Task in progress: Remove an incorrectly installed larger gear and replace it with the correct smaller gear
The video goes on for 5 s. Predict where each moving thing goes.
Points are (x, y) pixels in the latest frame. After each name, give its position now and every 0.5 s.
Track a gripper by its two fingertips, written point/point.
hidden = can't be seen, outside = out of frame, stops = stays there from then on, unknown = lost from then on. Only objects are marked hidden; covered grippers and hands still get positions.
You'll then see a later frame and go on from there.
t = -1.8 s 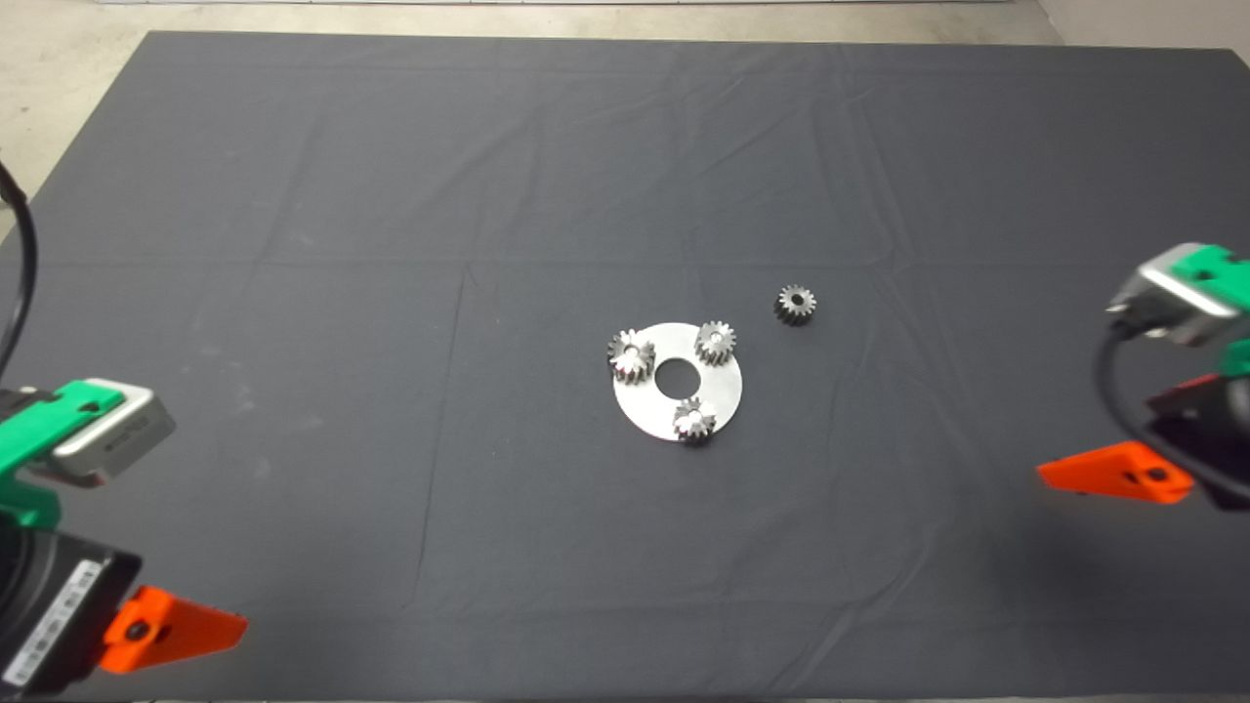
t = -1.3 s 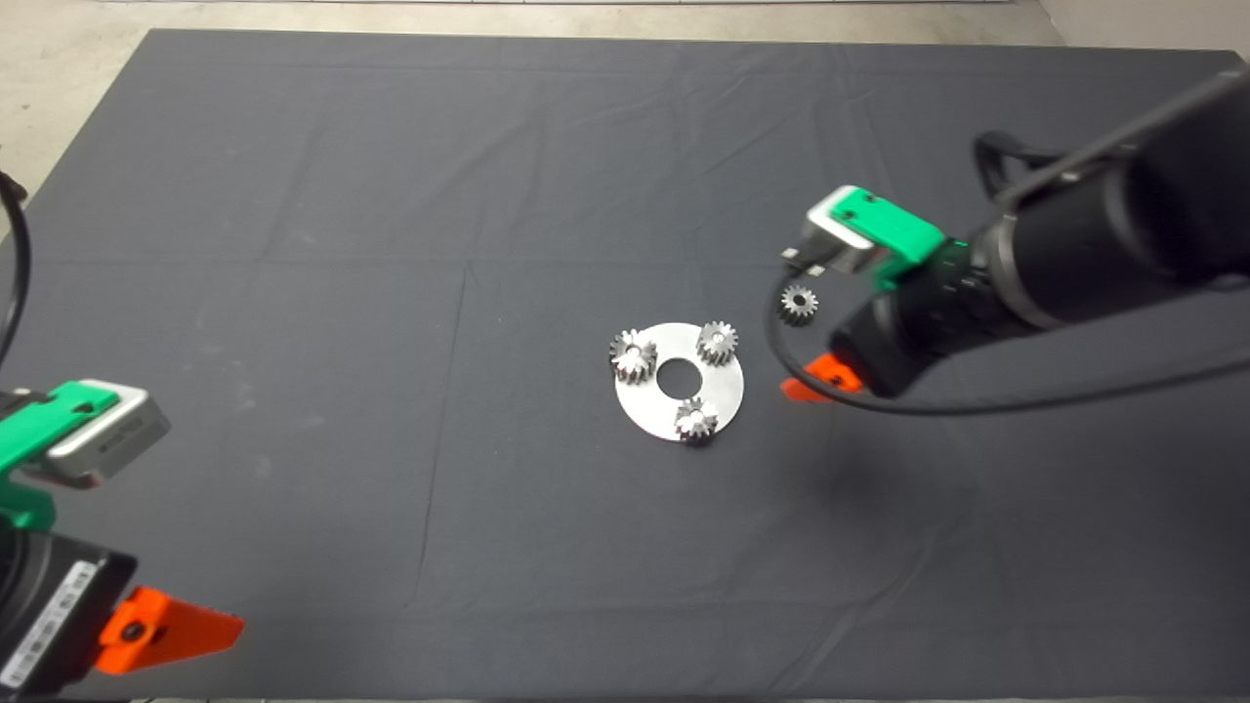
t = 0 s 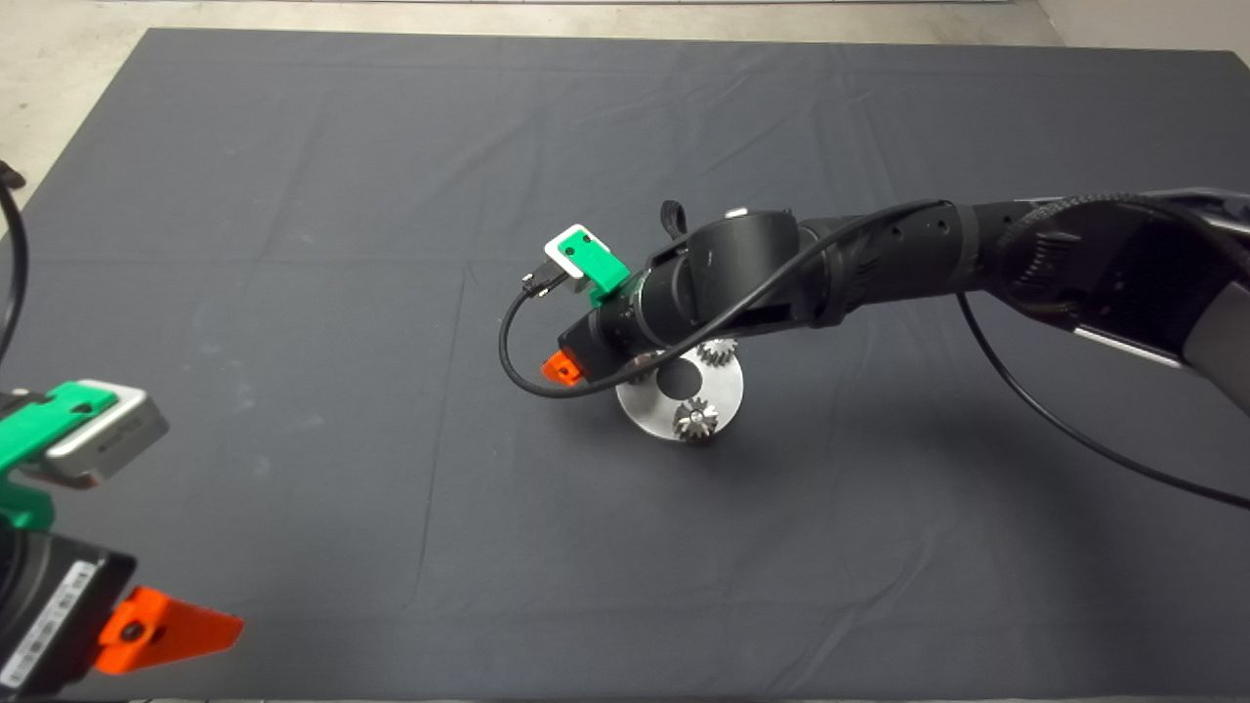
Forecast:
robot's right gripper: (551, 368)/(615, 317) (577, 348)/(638, 294) (608, 373)/(668, 320) (603, 391)/(661, 339) (609, 385)/(660, 338) (614, 382)/(659, 341) (606, 383)/(646, 345) (611, 377)/(645, 345) (616, 373)/(645, 345) stops

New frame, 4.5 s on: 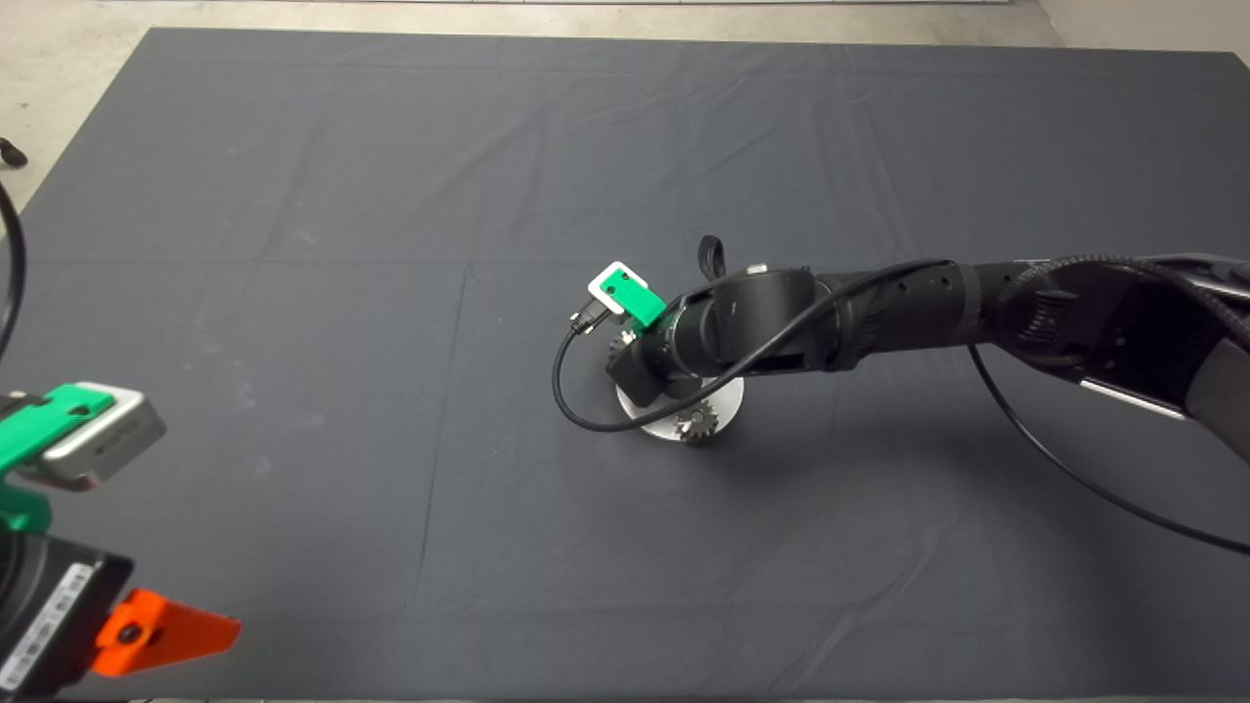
large steel bevel gear: (633, 355) (631, 346) (646, 321) (721, 309) (823, 334) (868, 383) (869, 426) (865, 439) (863, 448) (860, 458) (859, 459)
robot's right gripper: (617, 372)/(645, 346) (617, 367)/(645, 340) (612, 349)/(640, 319) (715, 328)/(747, 300) (814, 364)/(848, 339) (856, 397)/(891, 374) (852, 440)/(886, 419) (848, 452)/(883, 431) (846, 455)/(882, 434) (841, 466)/(881, 440) (867, 436)/(920, 404)

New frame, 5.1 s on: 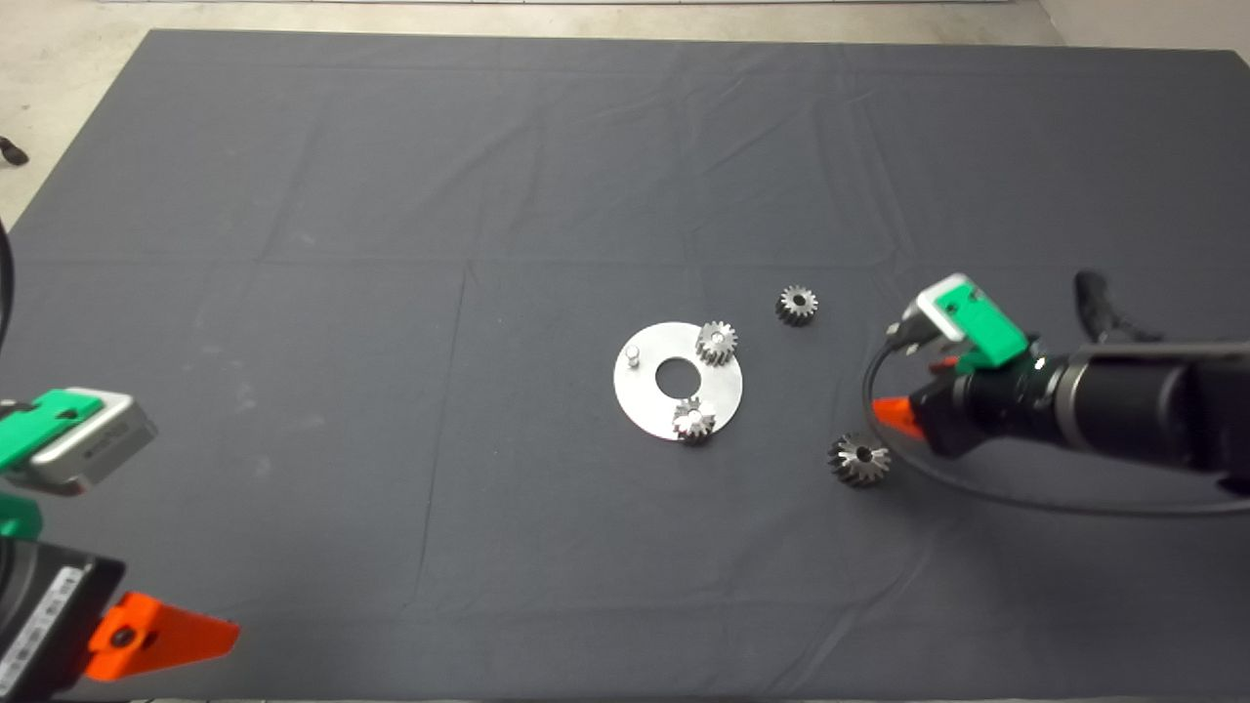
robot's left gripper: (104, 600)/(237, 631) (116, 596)/(246, 635) (165, 578)/(283, 640) (158, 580)/(277, 640) (157, 580)/(277, 640) (155, 581)/(276, 639) (151, 583)/(272, 639) stops
robot's right gripper: (876, 410)/(931, 378) (887, 347)/(957, 313) (852, 302)/(922, 267) (821, 299)/(892, 261) (795, 299)/(862, 264) (769, 323)/(827, 291) (775, 309)/(834, 276) (777, 319)/(836, 287) (776, 326)/(832, 294) (772, 313)/(821, 287) (771, 311)/(813, 287)

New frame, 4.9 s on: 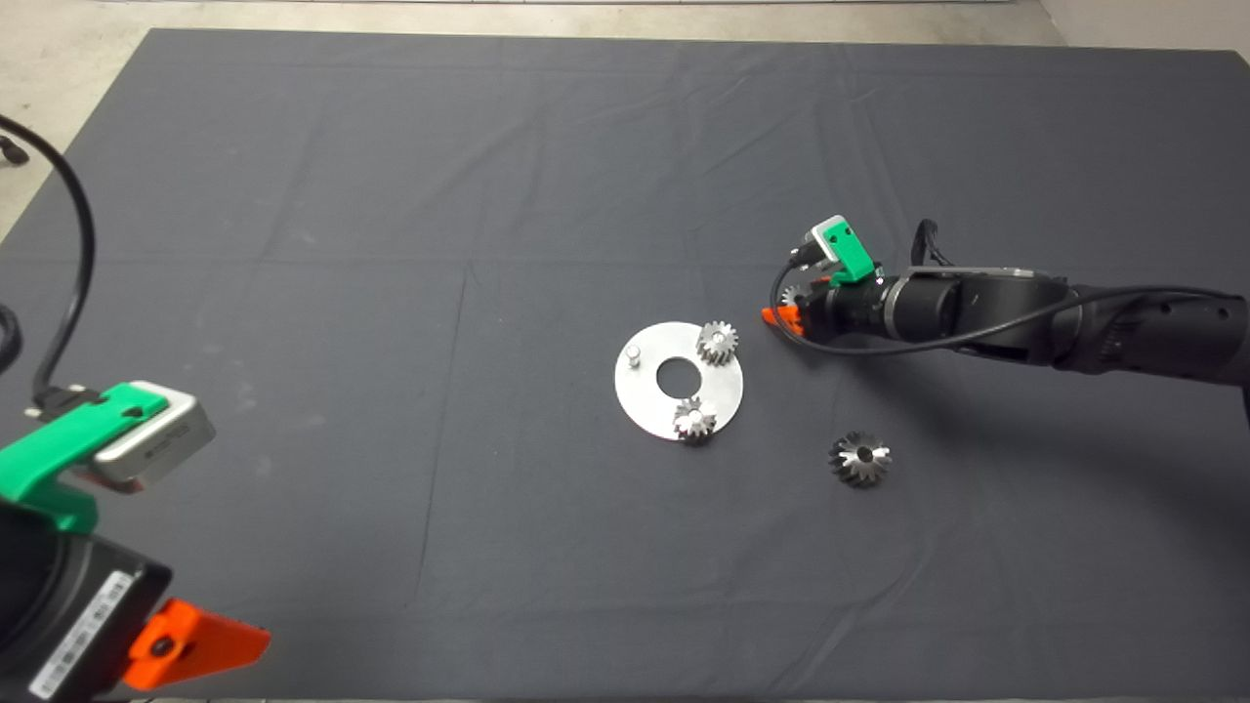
small steel bevel gear: (797, 303) (797, 303) (798, 303) (799, 303) (799, 303) (799, 303) (794, 252) (704, 262) (658, 293) (626, 328) (615, 338)
robot's right gripper: (771, 311)/(813, 287) (773, 311)/(809, 290) (772, 314)/(805, 295) (779, 316)/(807, 300) (782, 315)/(806, 301) (783, 314)/(806, 301) (781, 286)/(804, 271) (713, 273)/(737, 255) (619, 301)/(644, 281) (599, 348)/(624, 328) (603, 359)/(627, 339)

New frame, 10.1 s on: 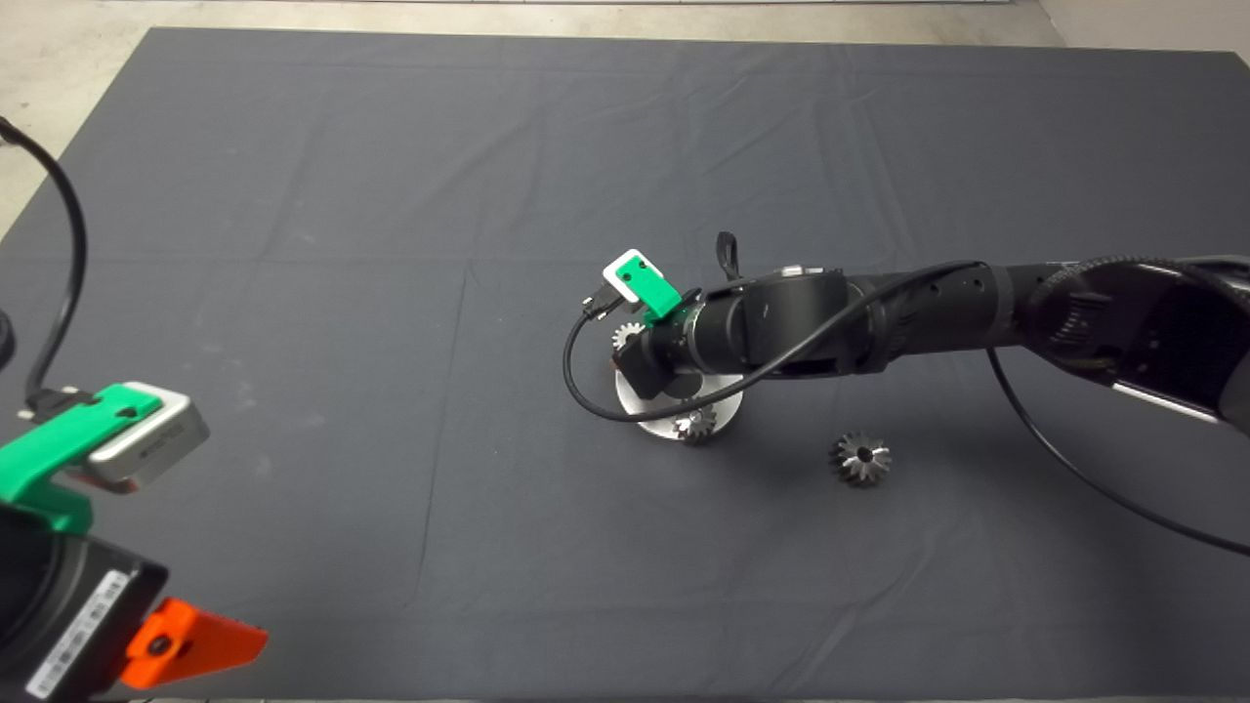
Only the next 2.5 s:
robot's right gripper: (621, 359)/(644, 340) (620, 359)/(644, 339) (619, 361)/(647, 338) (637, 391)/(669, 356) (802, 393)/(845, 354) (997, 516)/(1063, 485)

